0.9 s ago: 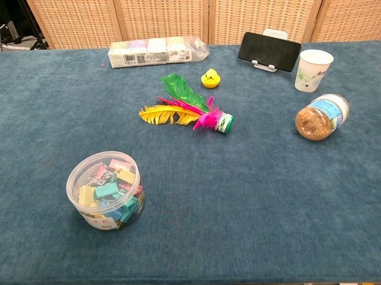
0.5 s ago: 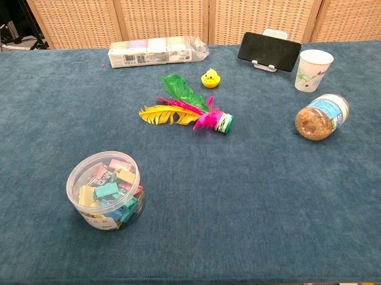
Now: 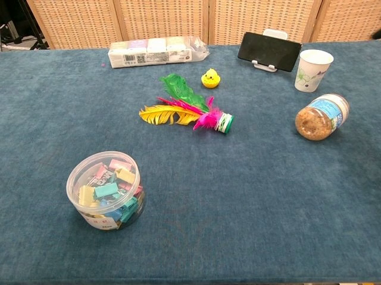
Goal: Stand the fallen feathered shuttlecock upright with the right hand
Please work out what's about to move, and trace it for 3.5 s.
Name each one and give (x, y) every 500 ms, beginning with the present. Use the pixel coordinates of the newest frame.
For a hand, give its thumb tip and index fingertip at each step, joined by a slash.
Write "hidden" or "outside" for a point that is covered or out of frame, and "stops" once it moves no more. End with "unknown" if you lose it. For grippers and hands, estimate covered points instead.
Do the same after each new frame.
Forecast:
colorful feathered shuttlecock: (190, 108) (190, 108) (190, 108) (190, 108) (186, 104) (178, 84) (191, 75) (209, 80)
right robot hand: outside (258, 97)/(248, 69) (214, 94)/(210, 77) (186, 93)/(187, 82) (180, 90)/(183, 78) (180, 70)/(183, 52) (204, 67)/(208, 45) (224, 74)/(229, 50)

